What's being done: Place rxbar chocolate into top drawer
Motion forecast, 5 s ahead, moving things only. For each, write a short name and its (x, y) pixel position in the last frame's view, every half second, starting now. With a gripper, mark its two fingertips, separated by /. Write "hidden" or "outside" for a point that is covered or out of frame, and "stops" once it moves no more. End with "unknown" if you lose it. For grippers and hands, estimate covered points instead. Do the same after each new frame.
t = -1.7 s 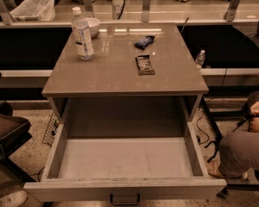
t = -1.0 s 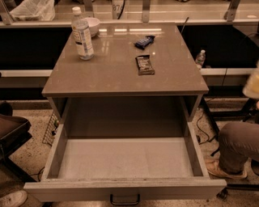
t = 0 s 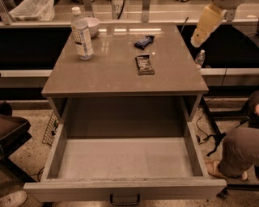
robot gripper: (195, 44)/(257, 17) (192, 44)/(254, 13) (181, 41)/(241, 11) (169, 38)/(227, 12) (160, 34)/(217, 19) (151, 34)/(208, 26) (141, 42)/(194, 37) (132, 50)/(181, 47) (130, 53)/(179, 50) (127, 59)/(174, 54) (125, 64)/(170, 59)

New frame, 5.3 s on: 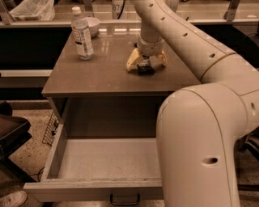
black chocolate rxbar: (145, 65) (144, 65) (142, 65) (143, 62) (154, 53) (168, 55) (182, 73) (185, 95) (182, 100) (170, 112) (148, 135)
robot gripper: (128, 70)/(166, 65) (132, 69)/(158, 66) (135, 68)/(151, 66) (136, 64)/(151, 62) (145, 56)/(163, 54) (159, 58)/(176, 55) (173, 78)/(187, 72) (178, 101)/(189, 94) (174, 106)/(185, 99) (162, 118)/(173, 110) (141, 141)/(151, 134)

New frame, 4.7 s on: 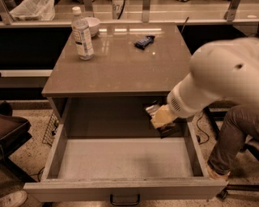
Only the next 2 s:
black chocolate rxbar: (161, 120) (141, 143) (128, 153) (122, 155) (122, 156)
robot gripper: (154, 126)/(165, 118) (135, 149)/(144, 141) (122, 158)/(131, 151) (116, 159)/(124, 152) (117, 160)/(123, 150)

